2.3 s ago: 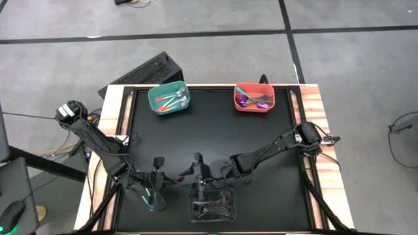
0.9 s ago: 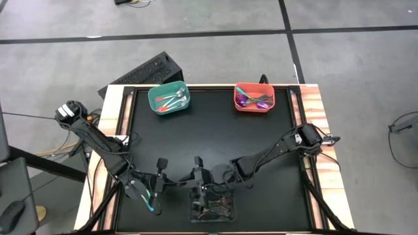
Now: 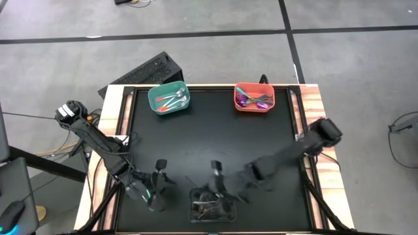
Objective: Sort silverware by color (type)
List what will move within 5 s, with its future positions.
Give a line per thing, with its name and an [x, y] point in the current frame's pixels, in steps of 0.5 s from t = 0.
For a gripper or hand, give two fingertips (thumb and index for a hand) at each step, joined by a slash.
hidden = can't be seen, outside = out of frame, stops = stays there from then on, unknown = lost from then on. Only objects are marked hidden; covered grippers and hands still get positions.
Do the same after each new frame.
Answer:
iridescent spoon: [194, 183] [209, 152] [224, 121] [242, 103] [253, 99] [255, 99] stops
iridescent spoon: [145, 187] [145, 187] [145, 187] [145, 187] [145, 187] [145, 187] [146, 186] [150, 184] [155, 179] [167, 165] [179, 150]
left gripper: [176, 183]/[171, 189] [176, 170]/[173, 175] [176, 156]/[175, 162] [176, 142]/[177, 148] [176, 136]/[178, 142] [164, 160]/[160, 164] [148, 179]/[140, 185] [146, 179]/[142, 183] [148, 176]/[147, 179] [161, 162]/[161, 164] [174, 147]/[175, 149]
right gripper: [199, 187]/[198, 189] [213, 156]/[212, 158] [227, 126]/[226, 128] [239, 105]/[237, 107] [242, 97]/[240, 103] [230, 114]/[228, 121] [219, 135]/[217, 142] [220, 136]/[218, 143] [219, 138]/[217, 145] [211, 141]/[209, 148] [202, 144]/[200, 151]

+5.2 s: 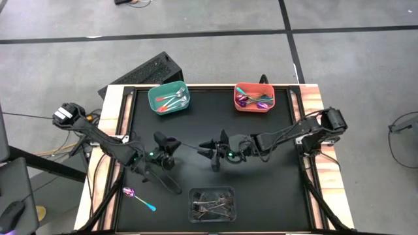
iridescent spoon: [184, 144] [195, 135] [206, 126] [219, 117] [233, 108] [248, 99] [253, 96] stops
iridescent spoon: [138, 198] [138, 198] [138, 198] [138, 198] [138, 198] [138, 198] [138, 198] [138, 198] [138, 198] [140, 197] [147, 183]
left gripper: [180, 142]/[181, 144] [178, 141]/[180, 145] [177, 141]/[179, 146] [175, 142]/[177, 148] [171, 145]/[174, 151] [168, 148]/[170, 154] [163, 152]/[165, 158] [152, 169]/[148, 176] [142, 191]/[135, 196] [138, 195]/[135, 198] [140, 181]/[138, 184]
right gripper: [199, 145]/[197, 152] [209, 136]/[208, 142] [220, 128]/[219, 131] [230, 119]/[230, 121] [240, 109]/[239, 111] [249, 99]/[248, 102] [255, 95]/[251, 99] [252, 102]/[246, 110] [243, 114]/[238, 124] [236, 117]/[232, 126] [234, 117]/[230, 126]

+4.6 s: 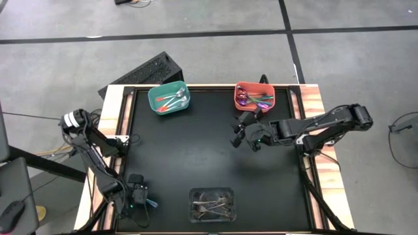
iridescent spoon: [140, 197] [149, 180] [149, 180] [150, 180] [163, 169] [175, 157] [182, 151] [186, 150] [203, 133] [234, 109] [252, 95]
left gripper: [138, 195]/[136, 197] [140, 178]/[139, 180] [147, 178]/[146, 181] [149, 178]/[149, 181] [164, 168]/[164, 170] [174, 156]/[175, 158] [179, 149]/[180, 151] [182, 148]/[182, 150] [183, 148]/[184, 152] [187, 142]/[189, 148] [190, 131]/[192, 138]
right gripper: [235, 117]/[231, 126] [234, 117]/[230, 126] [234, 119]/[229, 126] [232, 122]/[229, 130] [216, 137]/[213, 144] [203, 146]/[201, 153] [196, 149]/[195, 156] [195, 150]/[194, 152] [215, 134]/[214, 136] [244, 110]/[243, 112] [260, 96]/[259, 98]

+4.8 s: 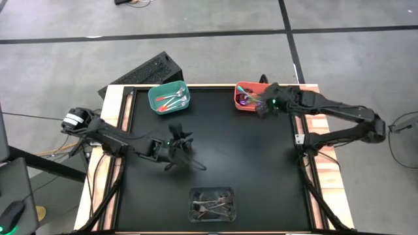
left gripper: [192, 133]/[193, 139] [187, 130]/[189, 136] [183, 127]/[186, 133] [179, 126]/[182, 132] [175, 131]/[175, 135] [163, 127]/[163, 128] [164, 127]/[164, 129] [163, 127]/[163, 128] [162, 126]/[162, 128] [162, 128]/[162, 129] [161, 130]/[161, 131]
right gripper: [260, 97]/[259, 100] [261, 93]/[259, 96] [262, 92]/[261, 97] [256, 94]/[255, 100] [242, 110]/[242, 113] [243, 130]/[243, 131] [255, 123]/[255, 124] [257, 125]/[257, 126] [259, 126]/[259, 128] [261, 132]/[261, 134] [261, 131]/[261, 133]

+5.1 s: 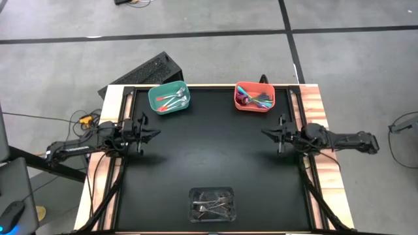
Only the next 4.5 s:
human hand: outside outside outside outside outside outside [0, 233]/[2, 222] [0, 219]/[7, 205] stops

